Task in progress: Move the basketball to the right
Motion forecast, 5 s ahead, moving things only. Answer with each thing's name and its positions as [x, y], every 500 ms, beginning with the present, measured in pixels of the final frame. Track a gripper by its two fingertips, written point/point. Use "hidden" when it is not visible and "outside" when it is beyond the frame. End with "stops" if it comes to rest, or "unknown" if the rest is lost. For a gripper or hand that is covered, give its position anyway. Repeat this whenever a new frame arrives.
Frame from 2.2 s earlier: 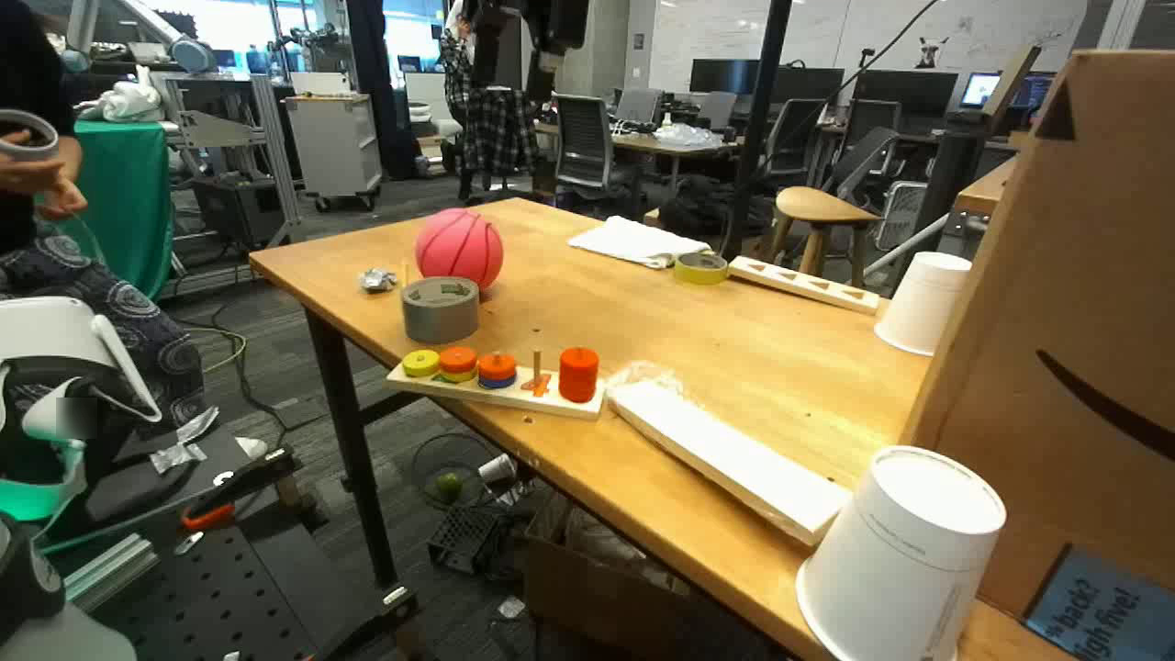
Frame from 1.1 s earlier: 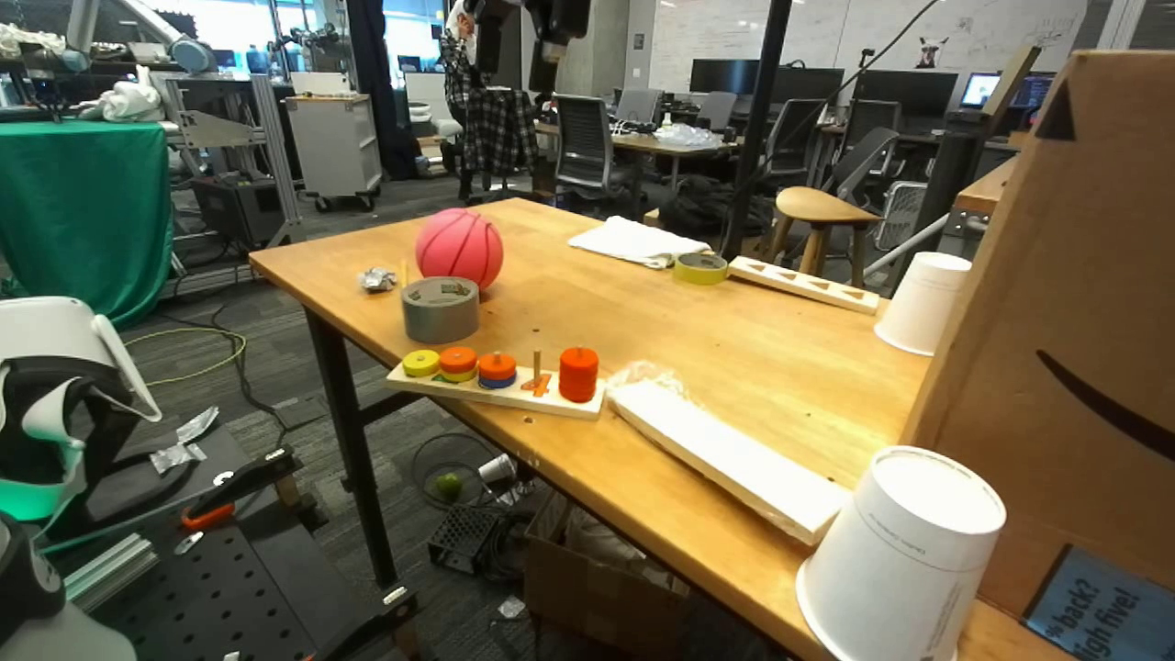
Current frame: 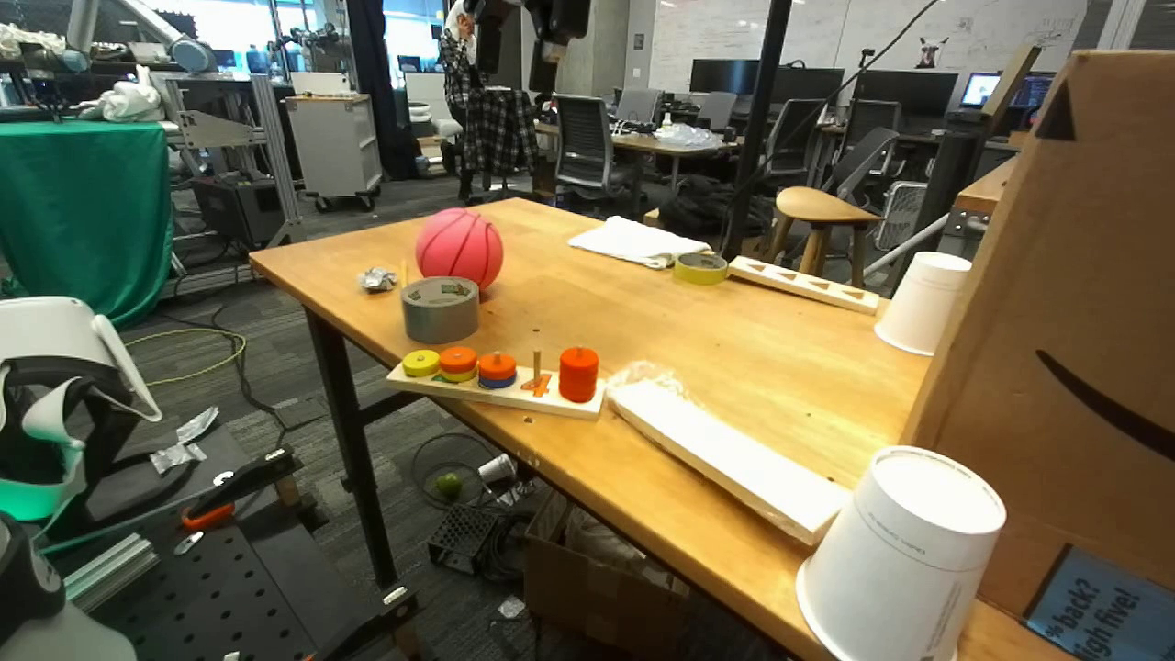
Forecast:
pink basketball: [459, 252] [459, 252] [459, 252] [459, 252] [459, 252] [459, 252] [459, 252] [500, 259] [541, 278] [550, 300] [527, 308]
gripper: [542, 93]/[490, 76] [541, 93]/[489, 76] [476, 75]/[423, 61] [387, 82]/[326, 70] [387, 152]/[324, 132] [399, 193]/[337, 166] [410, 216]/[351, 184] [504, 213]/[444, 186] [666, 136]/[590, 124] [529, 134]/[455, 121] [495, 196]/[415, 188]

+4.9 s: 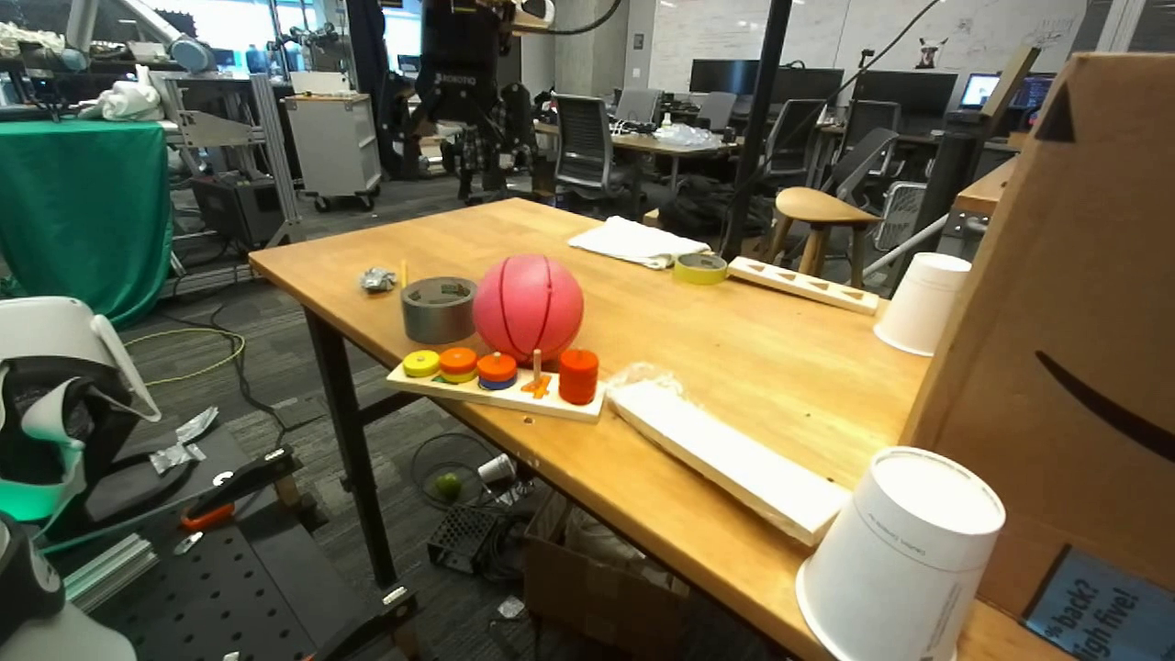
pink basketball: [529, 308] [517, 305] [533, 309] [559, 313] [600, 315] [623, 317] [582, 312] [549, 308] [538, 307] [526, 307] [543, 313]
gripper: [495, 192]/[416, 184] [456, 228]/[373, 208] [426, 241]/[342, 207] [458, 282]/[379, 242] [530, 287]/[452, 259] [657, 179]/[570, 172] [619, 211]/[535, 210] [511, 195]/[423, 181] [405, 215]/[312, 171] [378, 252]/[288, 194] [400, 274]/[316, 220]

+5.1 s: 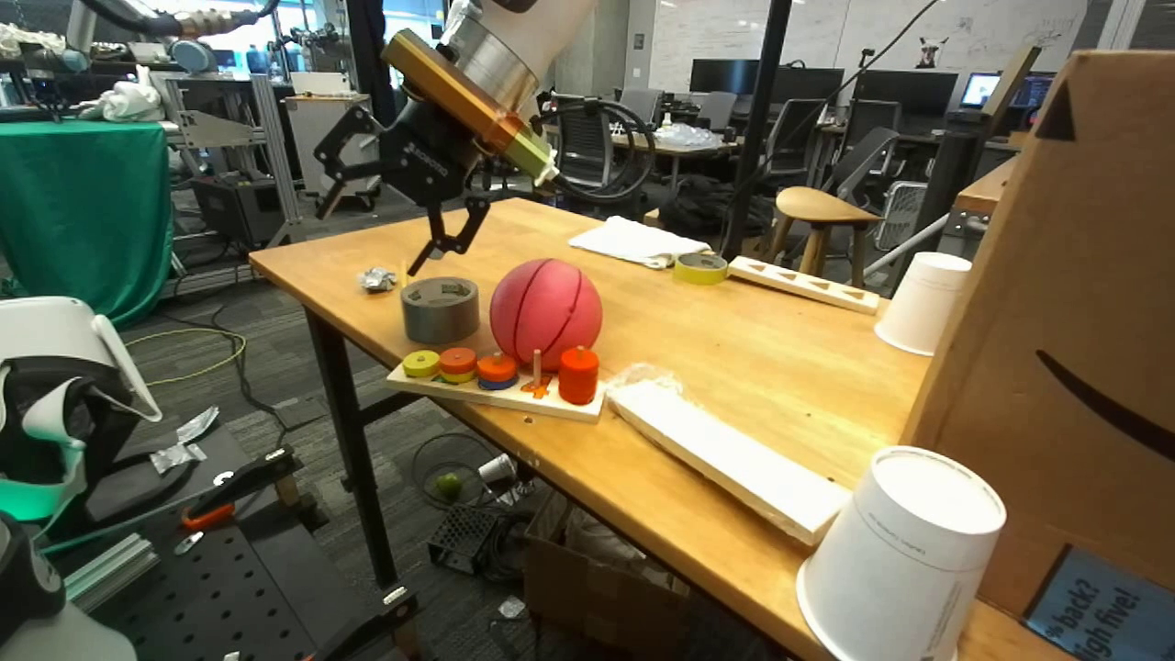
pink basketball: [545, 314] [547, 314] [569, 315] [597, 313] [565, 312] [530, 309] [515, 305] [516, 305] [529, 309] [566, 314] [620, 321]
gripper: [408, 275]/[324, 224] [438, 287]/[356, 247] [484, 297]/[401, 271] [606, 225]/[522, 218] [640, 176]/[551, 181] [480, 165]/[385, 147] [433, 204]/[340, 179] [400, 254]/[313, 225] [364, 260]/[280, 239] [386, 302]/[307, 282] [537, 315]/[460, 305]

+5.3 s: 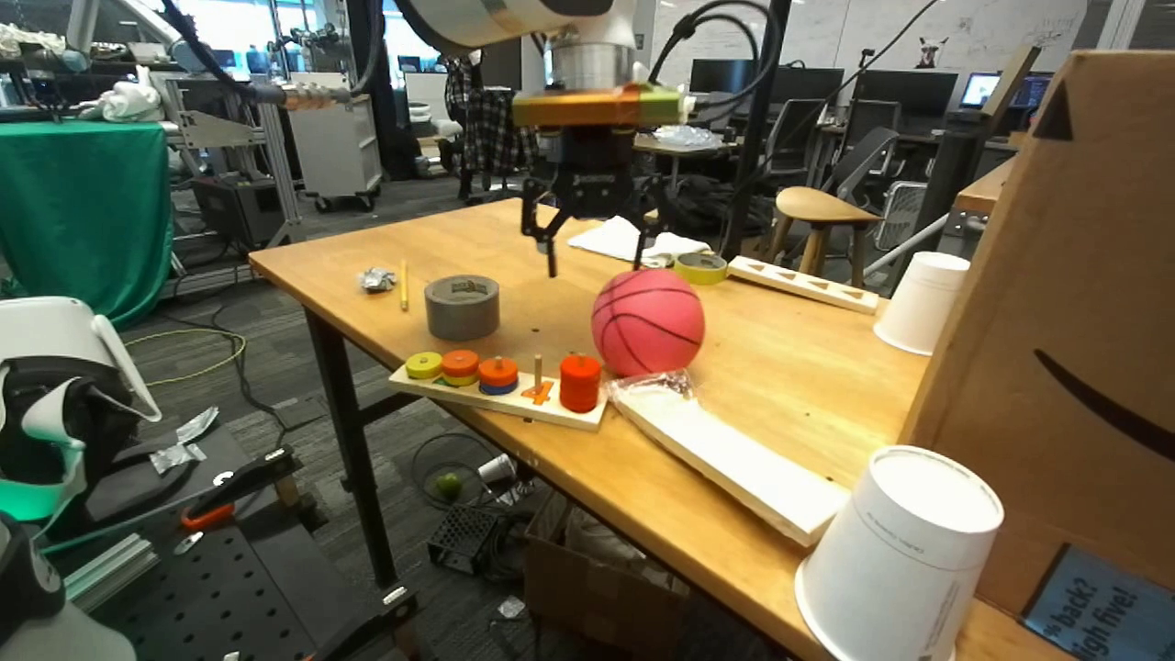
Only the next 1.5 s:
pink basketball: [648, 325] [728, 320] [807, 315] [881, 310]
gripper: [636, 276]/[557, 278] [719, 179]/[634, 193] [622, 164]/[546, 156] [583, 160]/[511, 147]

